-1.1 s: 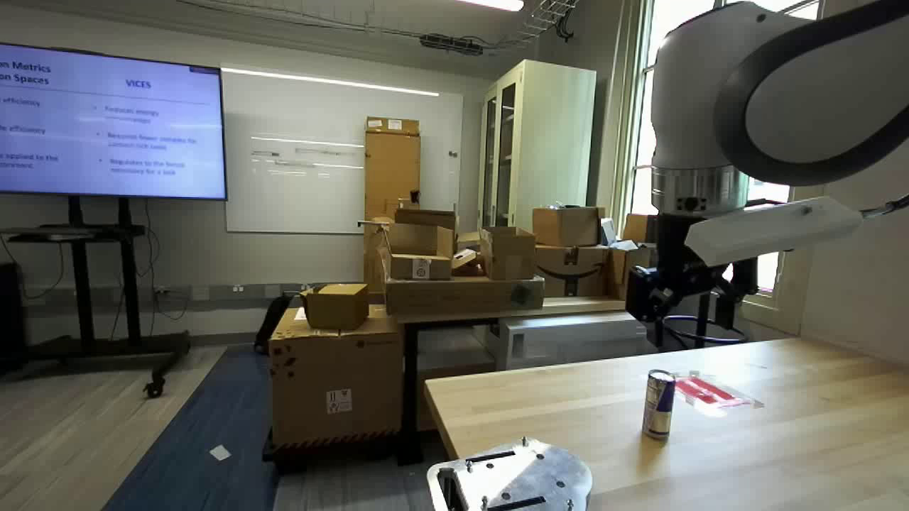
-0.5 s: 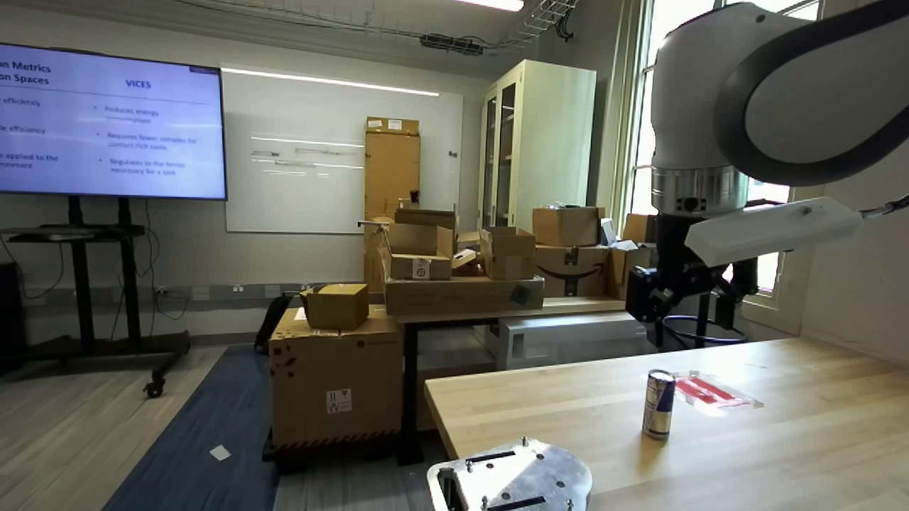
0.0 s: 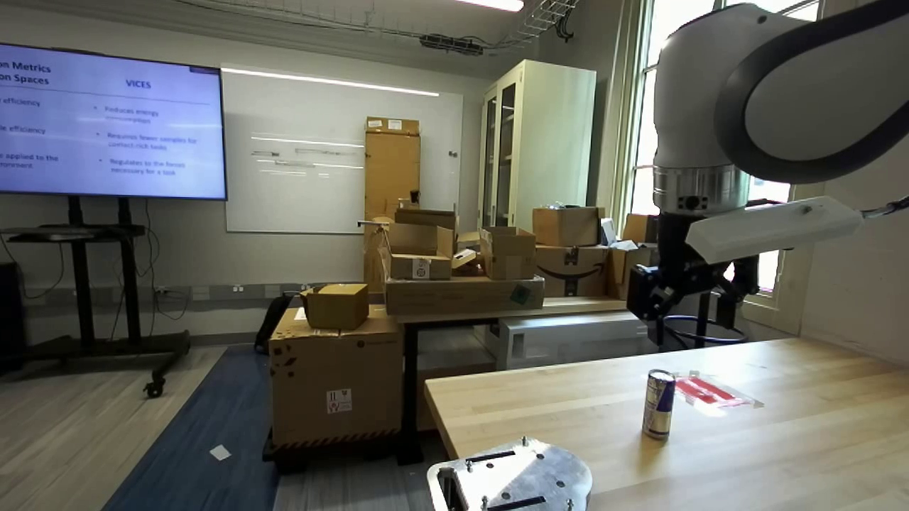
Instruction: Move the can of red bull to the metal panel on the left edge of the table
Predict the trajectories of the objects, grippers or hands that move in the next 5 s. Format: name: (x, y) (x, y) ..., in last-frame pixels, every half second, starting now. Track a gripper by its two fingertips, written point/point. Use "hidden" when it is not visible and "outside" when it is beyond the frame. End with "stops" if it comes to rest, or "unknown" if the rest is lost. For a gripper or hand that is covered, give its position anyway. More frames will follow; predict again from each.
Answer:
Red Bull can: (659, 405) (659, 405) (659, 405) (659, 405) (659, 405) (659, 405) (659, 405) (659, 405) (659, 405) (658, 402) (628, 374)
gripper: (718, 322)/(658, 339) (704, 308)/(646, 315) (690, 331)/(638, 335) (693, 355)/(644, 356) (690, 370)/(642, 367) (692, 371)/(646, 368) (682, 378)/(638, 376) (678, 386)/(635, 383) (678, 392)/(642, 389) (673, 394)/(647, 392) (653, 361)/(627, 360)

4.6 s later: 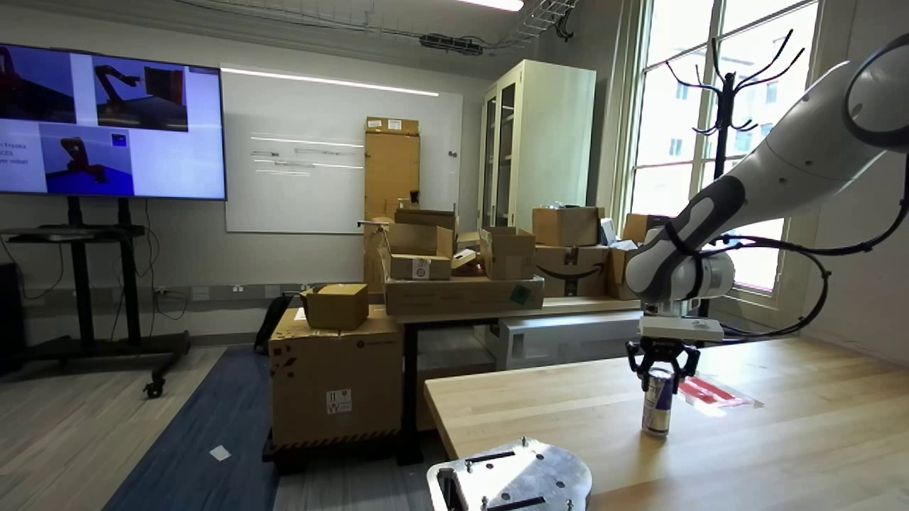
Red Bull can: (658, 402) (621, 367) (579, 354) (535, 377) (516, 405) (512, 418) (516, 426) stops
gripper: (673, 392)/(647, 391) (644, 351)/(618, 350) (590, 333)/(565, 336) (543, 358)/(518, 366) (528, 388)/(502, 396) (524, 398)/(498, 405) (528, 407)/(502, 412) (534, 413)/(508, 418) (545, 409)/(502, 416) (548, 367)/(504, 372) (608, 349)/(564, 350)

